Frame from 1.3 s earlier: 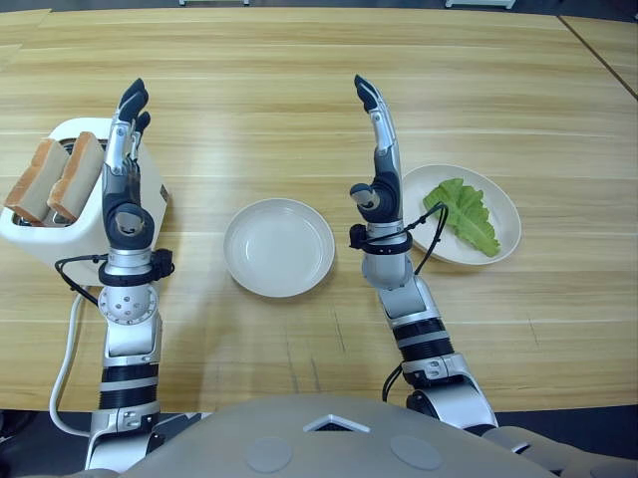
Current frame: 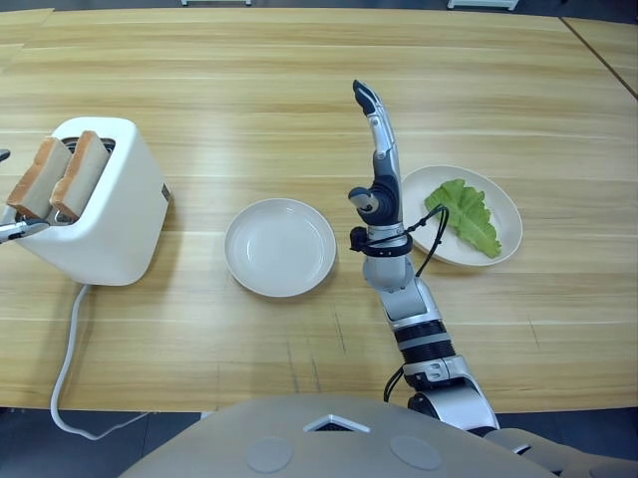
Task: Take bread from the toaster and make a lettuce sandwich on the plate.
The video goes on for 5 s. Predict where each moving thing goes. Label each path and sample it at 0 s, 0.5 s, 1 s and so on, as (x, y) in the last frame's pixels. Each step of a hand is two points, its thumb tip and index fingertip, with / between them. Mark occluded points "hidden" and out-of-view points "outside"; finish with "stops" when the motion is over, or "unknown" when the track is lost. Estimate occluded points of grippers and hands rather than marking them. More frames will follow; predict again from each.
white bread slice: (46, 184) (46, 180) (46, 176) (46, 172) (28, 138) (123, 161) (246, 197) (281, 223) (294, 235) (278, 245) (278, 245)
hand on the left: (46, 225)/(8, 152) (46, 216)/(13, 156) (47, 208)/(17, 160) (47, 199)/(22, 164) (16, 164)/(5, 144) (110, 168)/(102, 150) (234, 182)/(226, 163) (271, 204)/(267, 186) (283, 224)/(282, 201) (271, 210)/(277, 181) (232, 175)/(247, 118)
hand on the right: (353, 194)/(355, 83) (352, 195)/(354, 85) (350, 196)/(352, 87) (349, 197)/(351, 90) (348, 199)/(350, 93) (371, 189)/(379, 80) (401, 176)/(415, 63) (400, 174)/(416, 64) (397, 174)/(412, 67) (415, 169)/(440, 63) (442, 197)/(471, 134)

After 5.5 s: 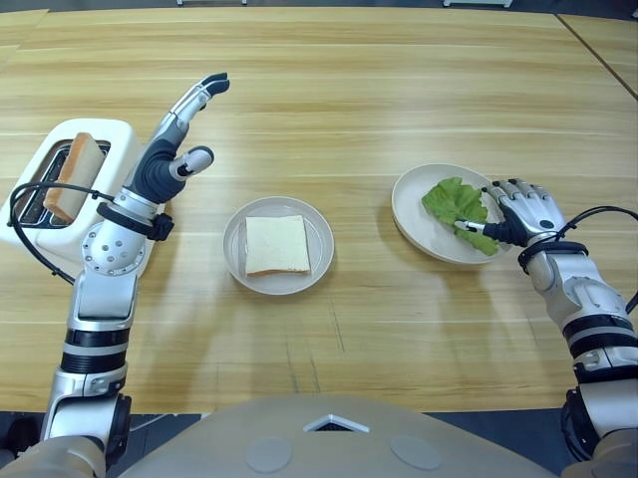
green lettuce leaf: (462, 213) (462, 213) (463, 212) (465, 210) (466, 209) (462, 206) (404, 190) (307, 198) (269, 227) (270, 235) (270, 243)
hand on the left: (209, 154)/(228, 84) (209, 156)/(227, 90) (209, 156)/(227, 91) (209, 156)/(226, 93) (210, 157)/(226, 95) (212, 160)/(228, 99) (210, 159)/(226, 96) (207, 156)/(223, 87) (189, 158)/(197, 93) (149, 168)/(138, 113) (108, 178)/(78, 132)
hand on the right: (456, 224)/(482, 189) (459, 236)/(480, 206) (461, 231)/(486, 200) (463, 227)/(491, 193) (472, 228)/(494, 199) (485, 230)/(491, 214) (432, 206)/(437, 191) (339, 211)/(338, 194) (299, 236)/(293, 215) (300, 243)/(289, 211) (300, 250)/(285, 206)

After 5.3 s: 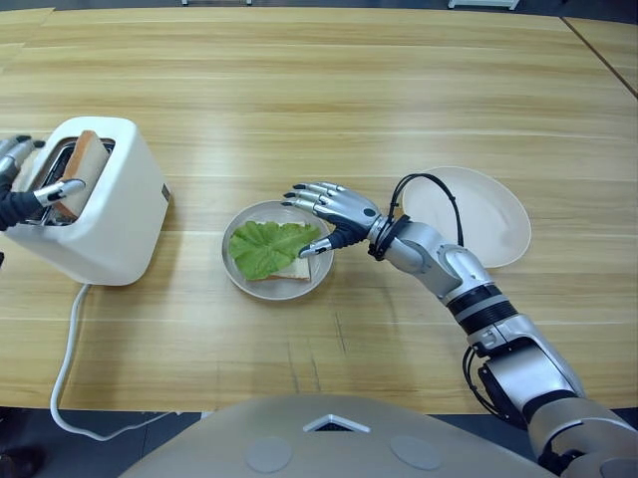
white bread slice: (277, 251) (277, 251) (277, 251) (277, 251) (277, 251) (277, 251) (277, 251) (277, 251) (277, 251) (277, 251) (279, 233)
white bread slice: (85, 180) (76, 169) (68, 159) (84, 118) (153, 123) (266, 201) (279, 235) (276, 241) (276, 241) (276, 241) (279, 225)
green lettuce leaf: (270, 248) (270, 248) (270, 248) (270, 248) (269, 248) (268, 249) (268, 249) (268, 250) (268, 250) (268, 250) (271, 232)
small round plate: (277, 250) (277, 250) (277, 250) (277, 250) (277, 250) (276, 250) (276, 250) (276, 250) (276, 250) (276, 250) (278, 232)
hand on the left: (84, 184)/(42, 143) (71, 169)/(39, 138) (58, 154)/(36, 132) (63, 99)/(46, 78) (130, 94)/(119, 76) (258, 171)/(254, 158) (271, 203)/(268, 192) (260, 195)/(262, 172) (203, 113)/(221, 22) (207, 316)/(217, 297) (248, 309)/(255, 304)
hand on the right: (300, 254)/(282, 203) (300, 252)/(284, 202) (300, 250)/(286, 201) (319, 219)/(314, 160) (355, 178)/(367, 104) (395, 146)/(429, 58) (388, 151)/(420, 66) (383, 157)/(411, 74) (369, 175)/(387, 99) (357, 311)/(353, 291) (311, 316)/(303, 307)

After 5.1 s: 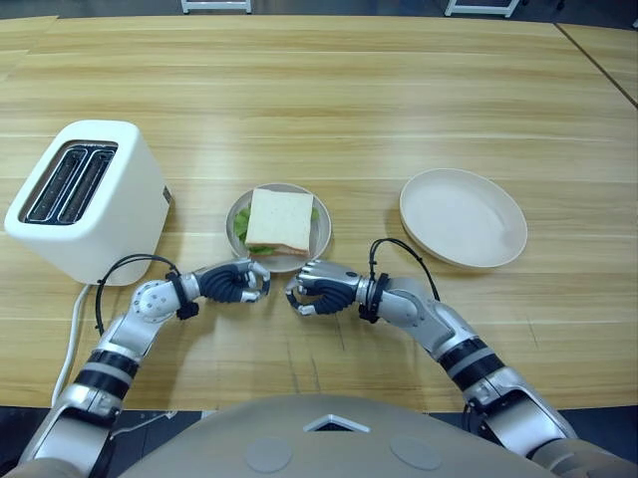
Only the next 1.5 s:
white bread slice: (279, 229) (283, 174) stops
white bread slice: (279, 221) (285, 164) stops
green lettuce leaf: (272, 227) (279, 170) stops
small round plate: (278, 228) (284, 173) stops
hand on the left: (258, 297)/(265, 292) (266, 219)/(267, 209) (223, 218)/(234, 113) (76, 215)/(46, 42)
hand on the right: (300, 311)/(292, 302) (279, 213)/(278, 201) (296, 201)/(309, 97) (414, 178)/(442, 36)

